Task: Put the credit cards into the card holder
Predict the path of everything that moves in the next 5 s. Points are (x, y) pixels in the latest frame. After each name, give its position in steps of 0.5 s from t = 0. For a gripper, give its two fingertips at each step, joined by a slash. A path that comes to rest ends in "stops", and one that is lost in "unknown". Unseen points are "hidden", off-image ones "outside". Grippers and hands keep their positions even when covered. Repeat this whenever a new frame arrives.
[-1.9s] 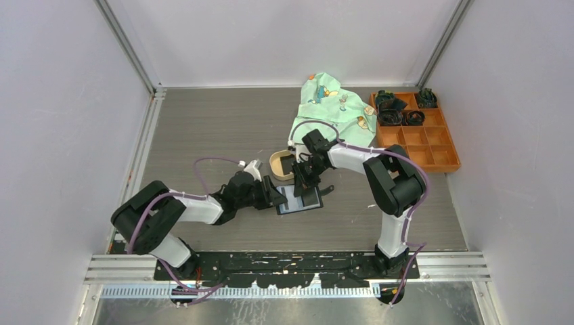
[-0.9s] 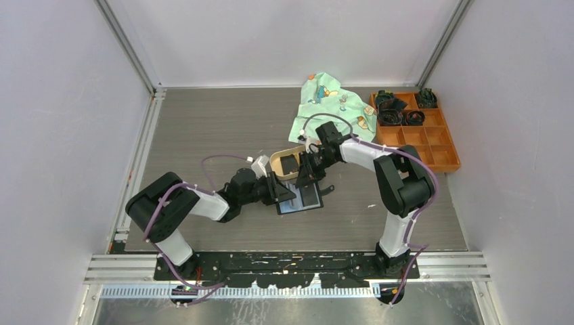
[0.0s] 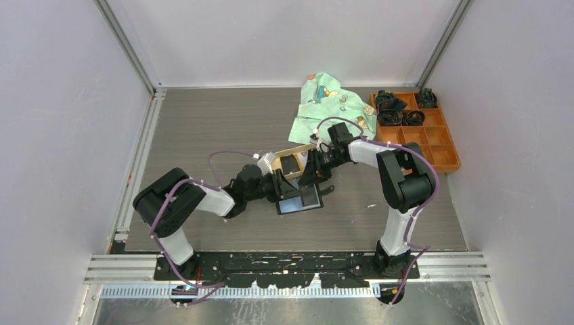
robot's left gripper: (296, 194)/(300, 193) (296, 194)/(301, 192) (297, 193)/(301, 192) (296, 194)/(300, 194) (298, 193)/(300, 192) (299, 194)/(300, 194) (298, 196)/(299, 196) (297, 196)/(298, 196) (287, 189)/(290, 189) (278, 190)/(286, 191) (287, 201)/(289, 201)
robot's right gripper: (299, 183)/(303, 184) (300, 183)/(303, 184) (299, 182)/(303, 183) (299, 180)/(303, 182) (299, 180)/(303, 182) (300, 179)/(304, 181) (298, 179)/(303, 181) (302, 182)/(305, 183) (308, 178)/(311, 178) (313, 161)/(322, 156) (304, 193)/(306, 192)

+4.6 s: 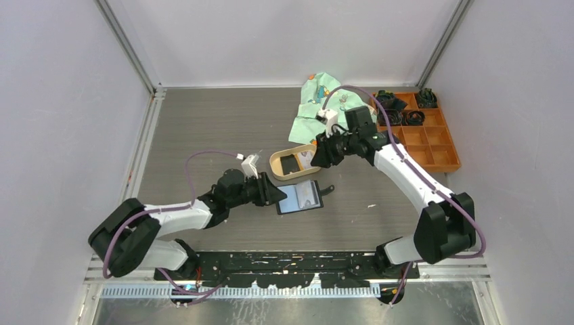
robot's left gripper: (282, 195)/(286, 195) (288, 202)/(290, 201) (290, 198)/(292, 198) (274, 172)/(289, 176) (287, 167)/(296, 164) (293, 161)/(300, 157) (295, 157)/(303, 153) (300, 158)/(308, 154) (303, 157)/(310, 153) (309, 151)/(313, 147) (311, 149)/(315, 146)
robot's right gripper: (311, 164)/(315, 161) (309, 196)/(310, 194) (316, 187)/(318, 185) (310, 146)/(328, 131) (311, 151)/(327, 147) (313, 153)/(327, 152) (312, 155)/(323, 155) stops

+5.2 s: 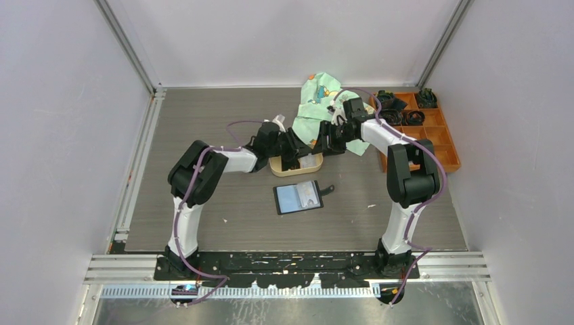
white credit card with dark stripe: (307, 161) (307, 159) (307, 160) (305, 160) (302, 161) (301, 160) (301, 160) (301, 160) (296, 160) (290, 161) (286, 162)
robot's left gripper: (308, 154)/(313, 150) (293, 144)/(299, 143) (268, 162)/(276, 161) (261, 169)/(269, 168) (261, 169)/(269, 168) (262, 170)/(270, 169) (262, 171)/(270, 170) (263, 172)/(271, 171) (264, 177)/(272, 175) stops
robot's right gripper: (312, 153)/(322, 155) (315, 148)/(325, 148) (291, 153)/(301, 150) (289, 160)/(301, 157) (283, 158)/(294, 157) (278, 160)/(287, 162) (285, 150)/(299, 148) (289, 157)/(310, 153) (285, 161)/(304, 158) (281, 161)/(294, 162) (284, 158)/(299, 160)

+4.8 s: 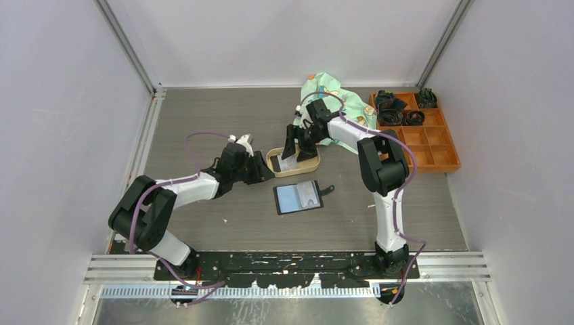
robot's left gripper: (266, 176)/(273, 174) (266, 177)/(274, 176) (267, 176)/(274, 174) (267, 176)/(274, 175) (268, 174)/(274, 173) (266, 166)/(273, 164) (269, 168)/(273, 167) (269, 168)/(273, 167) (269, 168)/(273, 167) (263, 162)/(269, 161) (256, 172)/(262, 171)
robot's right gripper: (283, 159)/(297, 161) (285, 158)/(298, 160) (281, 159)/(288, 161) (278, 158)/(284, 161) (285, 157)/(293, 159) (283, 158)/(291, 160) (278, 156)/(284, 159) (276, 158)/(280, 161) (275, 165)/(279, 166) (284, 160)/(284, 160) (285, 156)/(287, 157)

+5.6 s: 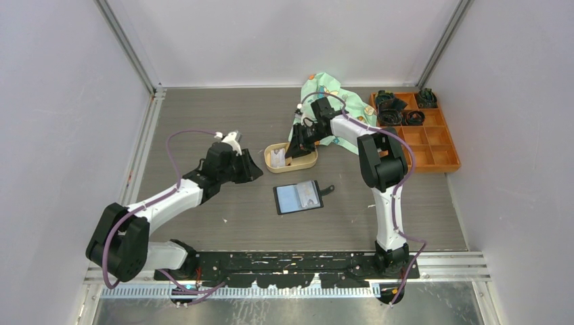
orange credit card: (288, 156) (289, 152) (294, 149) (293, 155) (292, 171) (291, 177) (289, 186) (286, 195) stops
robot's left gripper: (256, 173)/(262, 172) (256, 172)/(262, 171) (252, 169)/(265, 168) (261, 174)/(269, 178) (278, 179)/(281, 188) (286, 171)/(286, 172) (284, 177)/(285, 178) (280, 195)/(280, 195) (282, 193)/(282, 193) (284, 186)/(284, 186) (285, 188)/(286, 188)
robot's right gripper: (285, 158)/(288, 159) (289, 158)/(290, 158) (298, 150)/(298, 150) (296, 157)/(296, 157) (298, 175)/(298, 175) (294, 180)/(294, 180) (308, 186)/(309, 167) (327, 209)/(323, 184) (328, 213)/(322, 192) stops

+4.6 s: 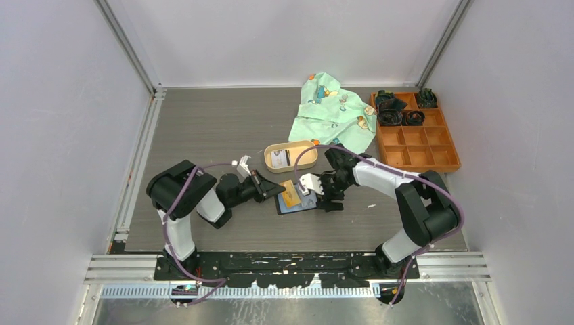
orange credit card: (290, 194) (290, 195) (291, 197) (293, 198) (295, 198) (297, 198) (298, 198) (300, 199) (301, 199) (303, 199) hidden
robot's left gripper: (284, 187)/(284, 187) (285, 188)/(286, 188) (286, 191)/(286, 191) (289, 192)/(289, 192) (290, 192)/(291, 192) (292, 192)/(292, 192) stops
robot's right gripper: (325, 210)/(321, 192) (325, 210)/(321, 192) (325, 210)/(320, 192) (324, 210)/(319, 193) (324, 210)/(319, 193) (324, 210)/(319, 193) (323, 210)/(319, 193) (320, 211)/(315, 194) (315, 205)/(311, 190) (287, 205)/(287, 205) (289, 201)/(289, 200)

